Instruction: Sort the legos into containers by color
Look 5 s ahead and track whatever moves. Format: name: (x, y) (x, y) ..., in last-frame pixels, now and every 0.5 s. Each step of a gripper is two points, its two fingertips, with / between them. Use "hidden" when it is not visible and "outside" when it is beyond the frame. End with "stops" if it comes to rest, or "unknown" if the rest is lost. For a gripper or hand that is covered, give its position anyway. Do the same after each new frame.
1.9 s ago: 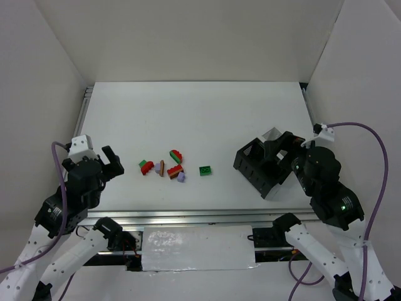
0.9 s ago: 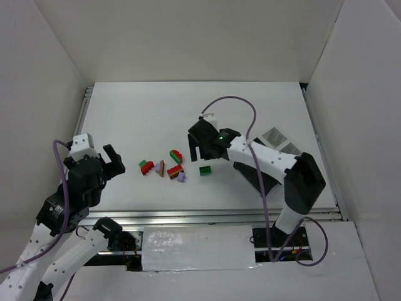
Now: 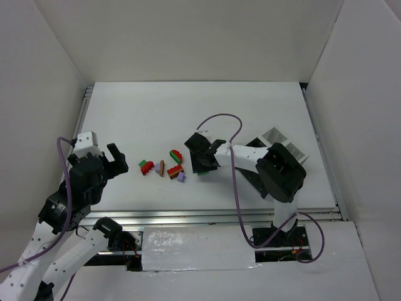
long green brick: (175, 157) (175, 157) (175, 157) (175, 157) (175, 157) (176, 157) (180, 157) (195, 150) (203, 165) stops
red rounded brick: (177, 155) (177, 155) (177, 155) (177, 155) (177, 155) (178, 155) (183, 156) hidden (207, 166) (206, 167) hidden
robot's left gripper: (99, 160)/(124, 153) (100, 161)/(125, 154) (101, 160)/(126, 154) (102, 160)/(127, 155) (101, 160)/(126, 154) (101, 160)/(126, 154) (102, 160)/(127, 154) (127, 153)/(148, 149) (183, 155)/(198, 155) (192, 158)/(203, 158) (198, 158)/(203, 158)
robot's right gripper: (198, 170)/(209, 168) (220, 137)/(232, 137) (245, 142)/(258, 144) (243, 142)/(266, 146) (193, 146)/(215, 142) (167, 153)/(184, 145) (176, 157)/(183, 153) (192, 143)/(200, 141) (201, 165)/(208, 163) stops

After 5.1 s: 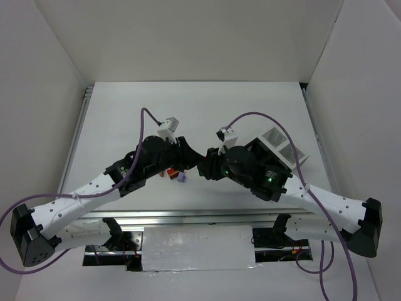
long green brick: (202, 167) hidden (200, 177) (201, 183) (192, 180) (173, 175) (147, 173) (153, 173) (182, 166) (227, 149) (253, 146)
red rounded brick: hidden (207, 167) (204, 177) (206, 183) (214, 171) (223, 159) hidden hidden hidden hidden hidden
robot's left gripper: (197, 157)/(204, 157) (195, 156)/(202, 156) (200, 166)/(203, 172) (202, 169)/(204, 177) (193, 170)/(196, 178) (161, 158)/(169, 160) (141, 165)/(150, 166) (144, 166)/(153, 167) (169, 161)/(177, 162) (226, 137)/(233, 140) (253, 134)/(259, 138)
robot's right gripper: (198, 165)/(206, 163) (192, 170)/(209, 162) (205, 180)/(210, 165) (205, 182)/(204, 176) (209, 178)/(210, 171) (239, 138)/(246, 139) (279, 123)/(286, 128) (275, 124)/(283, 129) (271, 121)/(288, 135) (272, 123)/(290, 136) (274, 126)/(292, 137)

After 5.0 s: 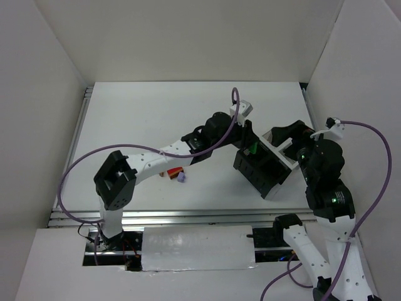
long green brick: (253, 145) (255, 157) (253, 159) (253, 159) (253, 159) (253, 159) (253, 159) hidden hidden hidden hidden
red rounded brick: hidden hidden (147, 167) (147, 167) (147, 167) (148, 168) (148, 160) (176, 156) (181, 157) (184, 156) (188, 160)
robot's left gripper: (251, 134)/(258, 138) (252, 133)/(268, 143) (200, 126)/(222, 125) (128, 160)/(146, 148) (134, 165)/(150, 154) (139, 167)/(146, 162) (139, 157)/(146, 151) (171, 146)/(179, 144) (178, 147)/(186, 144) (180, 146)/(188, 143) (183, 147)/(191, 144)
robot's right gripper: (274, 126)/(293, 137) (270, 128)/(289, 138) (266, 128)/(285, 138) (245, 130)/(263, 137) (230, 139)/(250, 143) (230, 140)/(249, 144) (223, 144)/(241, 147) (195, 152)/(208, 152) (183, 157)/(195, 156) (184, 155)/(196, 155) (186, 152)/(191, 152)

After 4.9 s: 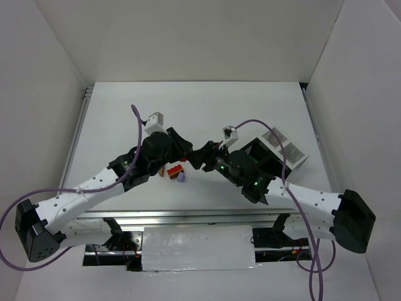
red rounded brick: (185, 157) (197, 168) (233, 160) (284, 157) (284, 156) (283, 135) hidden hidden hidden (270, 139) (271, 142)
robot's left gripper: (184, 147)/(191, 144) (185, 147)/(193, 144) (217, 128)/(225, 128) (256, 139)/(264, 142) (248, 140)/(266, 146) (219, 139)/(241, 141) (139, 150)/(163, 146) (118, 160)/(144, 156) (115, 165)/(140, 162) stops
robot's right gripper: (185, 152)/(195, 152) (189, 159)/(195, 157) (234, 156)/(240, 158) (295, 151)/(299, 156) (287, 151)/(293, 156) (286, 131)/(293, 137) (275, 125)/(283, 129) (275, 125)/(283, 129) (274, 128)/(281, 133) (272, 130)/(279, 135) (267, 123)/(285, 134)

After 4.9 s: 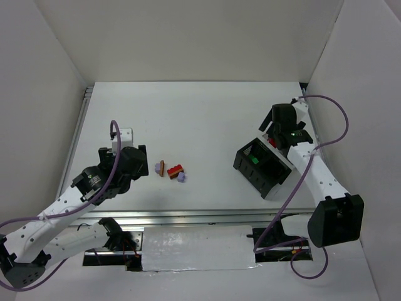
red rectangular brick: (175, 170) (175, 170) (175, 170) hidden (187, 169) (189, 172) (193, 171) (193, 169) (194, 169) (196, 171) (197, 172)
brown flat plate: (177, 174) (177, 174) (177, 174) (177, 174) hidden hidden hidden hidden (197, 173) (200, 176) (200, 178)
small purple brick: (181, 177) (181, 177) (181, 177) (181, 177) (188, 187) (192, 194) stops
robot's left gripper: (116, 163)/(142, 161) (99, 166)/(124, 158) (98, 166)/(123, 157) (99, 165)/(124, 156) (107, 163)/(132, 155) (172, 161)/(187, 159) (193, 173)/(200, 172) (194, 170)/(199, 171) (193, 166)/(197, 169) (198, 168)/(200, 174) (199, 168)/(200, 174)
robot's right gripper: (268, 125)/(285, 136) (203, 140)/(224, 137) (167, 169)/(186, 160) (168, 173)/(184, 164) (177, 174)/(190, 166) (182, 182)/(193, 169) (185, 178)/(197, 165) (189, 182)/(205, 165) (205, 179)/(213, 165) (203, 177)/(204, 167) (203, 172)/(203, 167)

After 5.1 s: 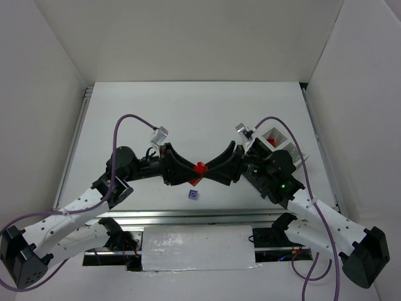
red rectangular brick: (197, 172) (197, 175) (180, 153) (171, 150) (170, 156) (179, 159) (201, 167) (233, 156) (247, 165) (240, 163) (235, 159)
brown flat plate: (200, 178) (200, 180) (211, 161) hidden hidden hidden hidden hidden hidden hidden hidden
robot's left gripper: (199, 169)/(200, 174) (199, 170)/(200, 175) (181, 151)/(185, 153) (162, 147)/(170, 147) (168, 155)/(175, 156) (175, 157)/(182, 159) (199, 167)/(205, 171) (236, 147)/(242, 152) (242, 164)/(247, 172) (239, 160)/(244, 169) (233, 153)/(243, 168)
robot's right gripper: (203, 172)/(203, 165) (203, 173)/(203, 167) (206, 171)/(208, 167) (286, 131)/(292, 138) (305, 145)/(310, 153) (293, 140)/(307, 159) (242, 142)/(258, 144) (284, 141)/(301, 151) (253, 152)/(264, 160) (243, 157)/(247, 162) (237, 155)/(239, 157)

